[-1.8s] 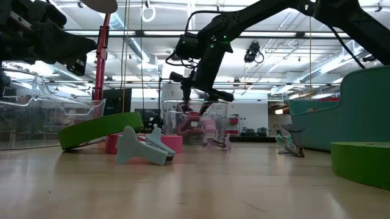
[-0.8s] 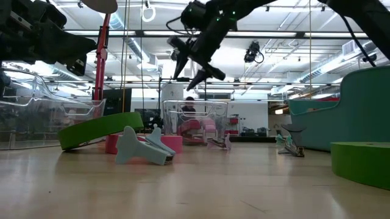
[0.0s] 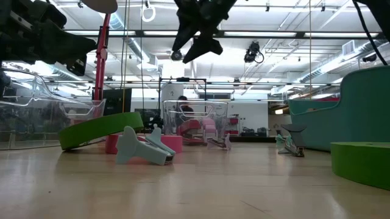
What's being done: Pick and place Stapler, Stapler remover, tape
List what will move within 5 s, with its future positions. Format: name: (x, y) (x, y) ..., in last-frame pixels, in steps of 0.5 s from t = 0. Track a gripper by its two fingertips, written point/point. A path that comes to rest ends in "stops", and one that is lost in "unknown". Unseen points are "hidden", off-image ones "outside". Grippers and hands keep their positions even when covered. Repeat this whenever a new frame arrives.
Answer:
robot's right gripper: (174, 51)/(184, 62) (214, 52)/(216, 63) (260, 44)/(252, 60) (323, 33)/(294, 59) (311, 61)/(282, 75) (322, 86)/(301, 98) (314, 103)/(301, 114) (304, 111)/(294, 123) (311, 125)/(301, 135) (305, 127)/(301, 132) (301, 129)/(301, 130)

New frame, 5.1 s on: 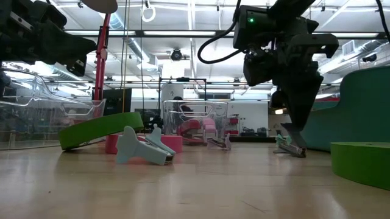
dark grey staple remover: (293, 142) (289, 136) (277, 114) (265, 90) (264, 50) (284, 55) (316, 70) hidden hidden hidden hidden
robot's right gripper: (301, 129)/(301, 129) (300, 122)/(300, 122) (296, 107)/(296, 107) (278, 78)/(278, 78) (276, 36)/(276, 36) (293, 41)/(293, 41) (330, 60)/(330, 60) (357, 78)/(357, 78) (379, 94)/(379, 94) (375, 94)/(368, 98) (332, 73)/(326, 78)

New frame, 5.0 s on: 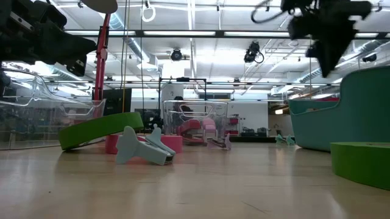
robot's right gripper: (332, 73)/(326, 78) (273, 38)/(268, 47) (262, 38)/(258, 46) (259, 28)/(254, 37) (252, 25)/(247, 34) (249, 54)/(241, 60) (253, 83)/(240, 83) (244, 69)/(233, 70) (244, 106)/(231, 105) (234, 125)/(221, 122) (237, 138)/(225, 135)

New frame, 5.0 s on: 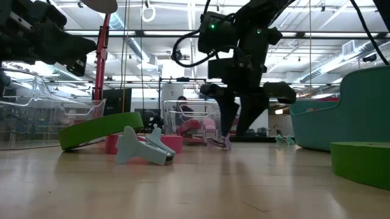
light pink staple remover: (220, 143) (220, 143) (220, 143) (223, 142) (231, 108) (248, 69) (285, 66) hidden hidden hidden hidden
robot's right gripper: (237, 138)/(225, 135) (230, 136)/(225, 135) (230, 138)/(224, 137) (227, 138)/(226, 138) (233, 106)/(233, 106) (248, 52)/(248, 52) (292, 54)/(292, 54) (328, 88)/(328, 88) (329, 103)/(329, 103) (326, 103)/(316, 104) (295, 74)/(286, 77)

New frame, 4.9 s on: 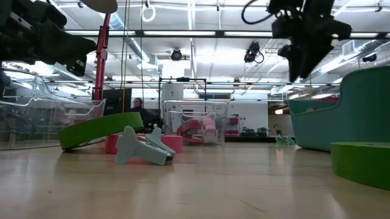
robot's right gripper: (303, 80)/(293, 83) (268, 64)/(262, 69) (258, 59)/(252, 65) (259, 36)/(249, 48) (303, 62)/(274, 70) (305, 56)/(259, 70) (190, 45)/(185, 68) (158, 76)/(161, 101) (158, 106)/(168, 122) (153, 125)/(167, 138) (152, 130)/(166, 143)

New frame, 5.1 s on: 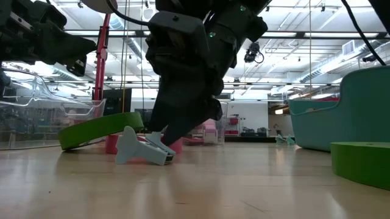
pale blue staple remover: (144, 147) (150, 148) (157, 130) (189, 61) (239, 69) (271, 83) (304, 98) (323, 106) hidden hidden hidden
robot's right gripper: (153, 131)/(165, 142) (153, 132)/(156, 135) (155, 122)/(155, 123) (181, 50)/(181, 50) (241, 63)/(241, 63) (294, 76)/(294, 76) (309, 87)/(309, 87) (324, 102)/(324, 102) (329, 100)/(332, 101) (289, 76)/(291, 79) (275, 90)/(279, 92)

